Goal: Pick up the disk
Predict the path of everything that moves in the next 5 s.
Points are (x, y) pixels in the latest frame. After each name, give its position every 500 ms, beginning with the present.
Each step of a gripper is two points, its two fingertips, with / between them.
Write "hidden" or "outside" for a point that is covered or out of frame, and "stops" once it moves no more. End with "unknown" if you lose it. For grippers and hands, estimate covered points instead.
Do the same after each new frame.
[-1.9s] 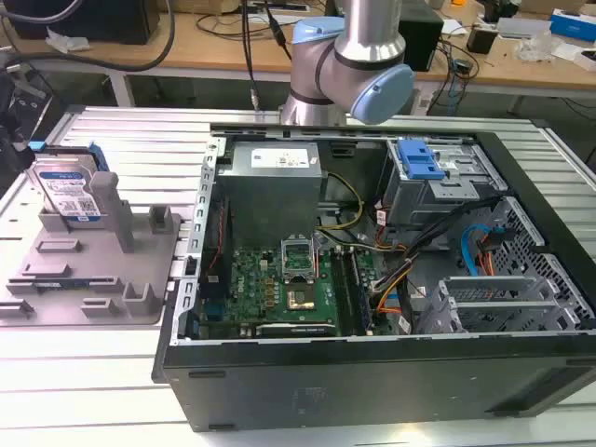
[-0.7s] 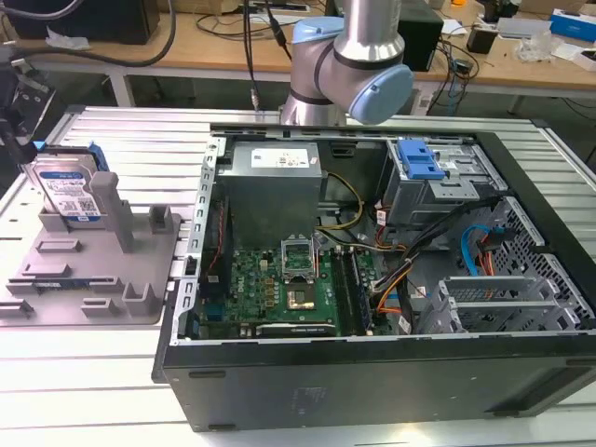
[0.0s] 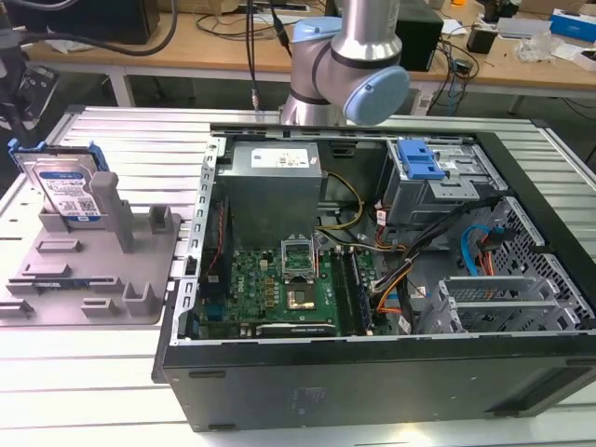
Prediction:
black two-finger gripper: (24, 146)/(36, 142) (23, 143)/(39, 140) (22, 141)/(40, 137) (22, 141)/(41, 137) (21, 142)/(42, 136) stops

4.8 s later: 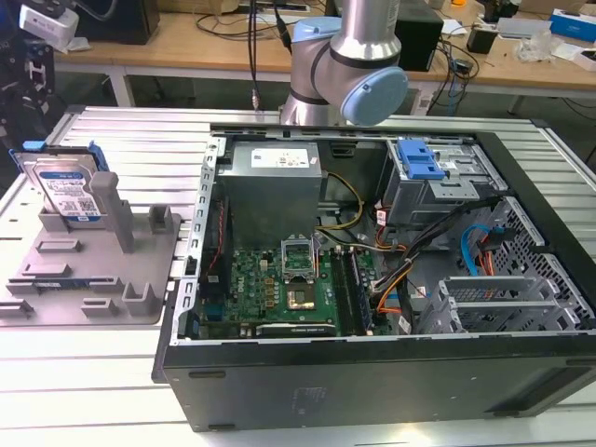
black two-finger gripper: (19, 151)/(43, 132) (19, 151)/(42, 131) (20, 150)/(41, 130) (21, 148)/(40, 127) (22, 145)/(38, 125) (23, 144)/(38, 123) (24, 141)/(37, 121) (25, 137)/(37, 117) (22, 137)/(34, 117) stops

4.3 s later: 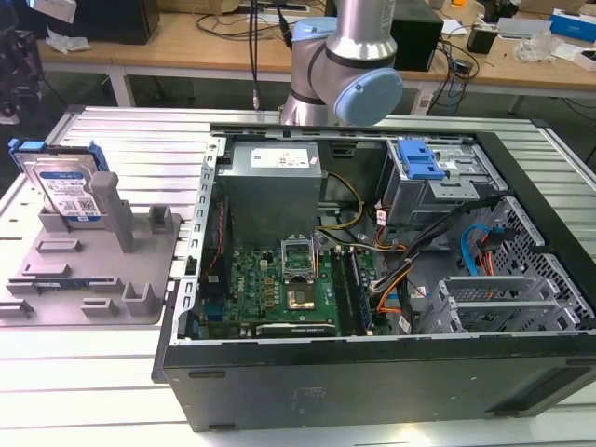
black two-finger gripper: (21, 137)/(32, 117) (21, 140)/(32, 120) (21, 143)/(32, 123) (21, 146)/(32, 126) (21, 149)/(33, 129) (23, 153)/(34, 133) (24, 156)/(36, 136) (25, 158)/(37, 139) (26, 161)/(38, 141) stops

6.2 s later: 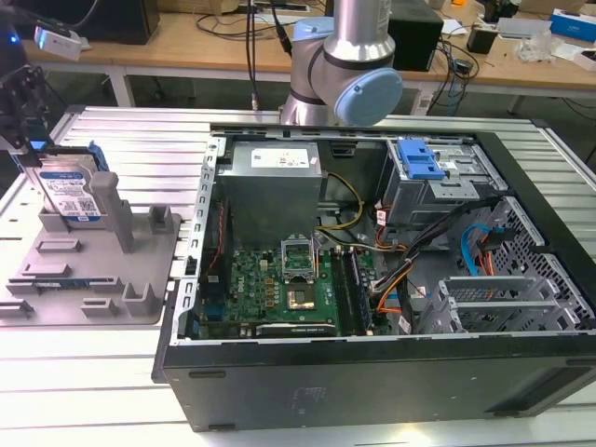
black two-finger gripper: (30, 167)/(41, 147) (31, 168)/(42, 148) (32, 169)/(42, 150) (34, 171)/(44, 152) (34, 173)/(44, 153) (35, 173)/(45, 155) (38, 174)/(45, 158) stops

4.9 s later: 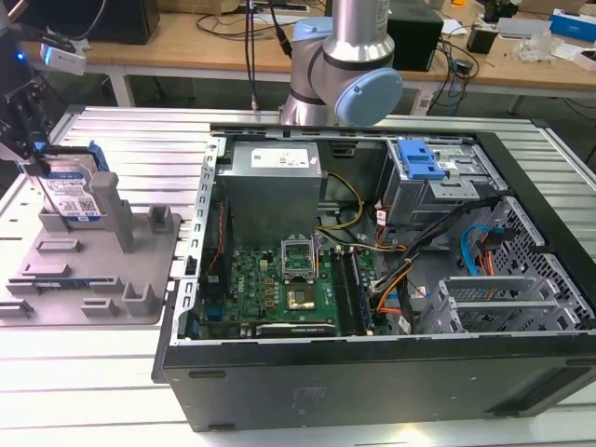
hard disk in blue caddy: (67, 188) (67, 188) (64, 179) (58, 165) (51, 148) (45, 131) (38, 115) (30, 97) (20, 75) (7, 47) (3, 39)
black two-finger gripper: (39, 175)/(46, 161) (39, 175)/(46, 161) (34, 166)/(40, 152) (24, 150)/(32, 136) outside outside outside outside outside outside outside

